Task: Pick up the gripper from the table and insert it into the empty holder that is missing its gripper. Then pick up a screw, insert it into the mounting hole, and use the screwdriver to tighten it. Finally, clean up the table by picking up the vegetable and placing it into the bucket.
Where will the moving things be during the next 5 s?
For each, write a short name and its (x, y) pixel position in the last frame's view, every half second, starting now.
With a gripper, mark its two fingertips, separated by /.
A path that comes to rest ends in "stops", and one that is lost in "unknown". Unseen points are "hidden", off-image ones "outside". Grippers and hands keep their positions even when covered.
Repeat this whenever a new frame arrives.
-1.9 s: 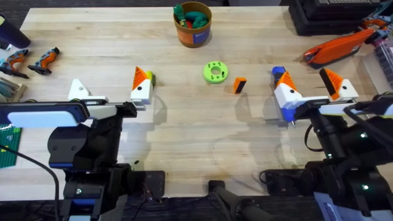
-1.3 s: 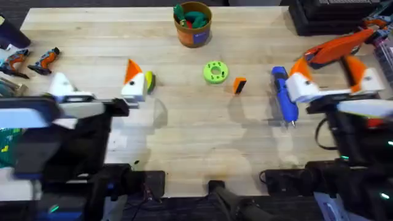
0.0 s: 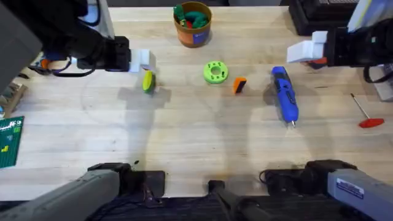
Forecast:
yellow and green toy corn: (149, 82) (144, 81) (140, 81) stops
left gripper: (151, 55)/(152, 71) (149, 59)/(150, 76) (146, 64)/(149, 82) (142, 62)/(145, 79) (135, 51)/(138, 66) (128, 41)/(130, 53) (150, 45)/(151, 60) (145, 23)/(146, 37) (104, 5)/(114, 12) (57, 35)/(124, 26) (63, 51)/(140, 46)

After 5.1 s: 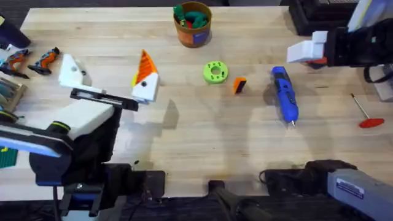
left gripper: (67, 54)/(144, 50) (128, 65)/(187, 91) (152, 82)/(198, 115) (160, 88)/(201, 126) (163, 89)/(202, 131) stops
right gripper: (289, 62)/(309, 62) (289, 62)/(309, 62) (289, 62)/(309, 62) (289, 62)/(309, 62) (289, 62)/(309, 62) (289, 62)/(309, 62) (289, 62)/(309, 62) (289, 61)/(308, 61) (276, 57)/(305, 55) (242, 78)/(277, 67) (225, 85)/(263, 78)

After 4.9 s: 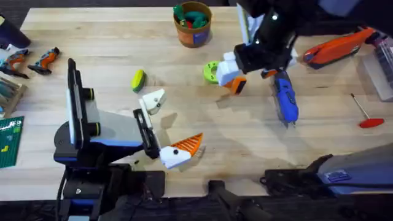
orange gripper finger with black pad: (239, 85) (239, 85) (239, 85) (239, 85) (235, 77) (228, 64) (220, 50) (210, 57) (199, 78) (187, 99) (187, 107)
right gripper: (224, 87)/(263, 77) (228, 78)/(263, 79) (227, 88)/(253, 87) (229, 88)/(253, 87) (227, 79)/(246, 80) (221, 64)/(235, 68) (215, 49)/(223, 56) (207, 55)/(214, 64) (199, 75)/(205, 84) (191, 95)/(196, 104) (192, 102)/(197, 111)

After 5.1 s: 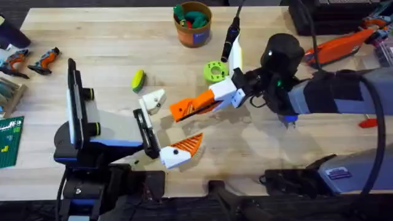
orange gripper finger with black pad: (187, 109) (184, 106) (177, 102) (172, 101) (166, 100) (165, 99) (163, 97) (160, 96) (165, 101) stops
left gripper: (164, 90)/(203, 133) (164, 90)/(203, 133) (163, 90)/(203, 132) (162, 88)/(202, 131) (162, 87)/(201, 130) (161, 87)/(201, 129) (160, 86)/(200, 127) (157, 85)/(199, 124) (186, 97)/(202, 130) stops
right gripper: (192, 104)/(198, 113) (187, 101)/(193, 111) (181, 98)/(187, 107) (176, 96)/(182, 106) (169, 95)/(175, 105) (167, 92)/(173, 103) (164, 90)/(171, 102) (161, 90)/(168, 101) (161, 82)/(176, 95) (200, 62)/(209, 80) (226, 64)/(254, 53)

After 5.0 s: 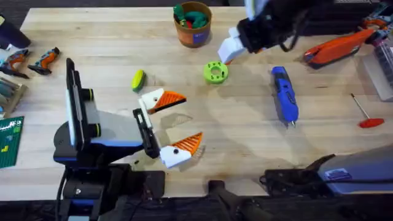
small black screw: (223, 73) (223, 73) (223, 73) (223, 73) (223, 73) (223, 73) (223, 73) (223, 73) (223, 73) (225, 67) (233, 50)
right gripper: (226, 64)/(254, 53) (217, 73)/(241, 60) (215, 75)/(237, 62) (213, 76)/(234, 64) (216, 76)/(229, 68) (217, 78)/(229, 71) (218, 78)/(227, 72) (220, 77)/(225, 74) (221, 75)/(225, 73) (224, 68)/(227, 66) (223, 49)/(226, 47)

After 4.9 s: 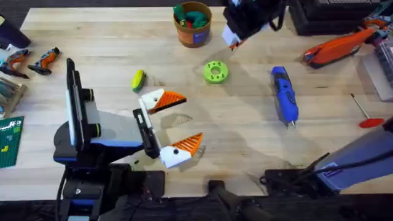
right gripper: (232, 48)/(235, 47) (189, 51)/(192, 49) (164, 79)/(167, 77) (156, 100)/(159, 98) stops

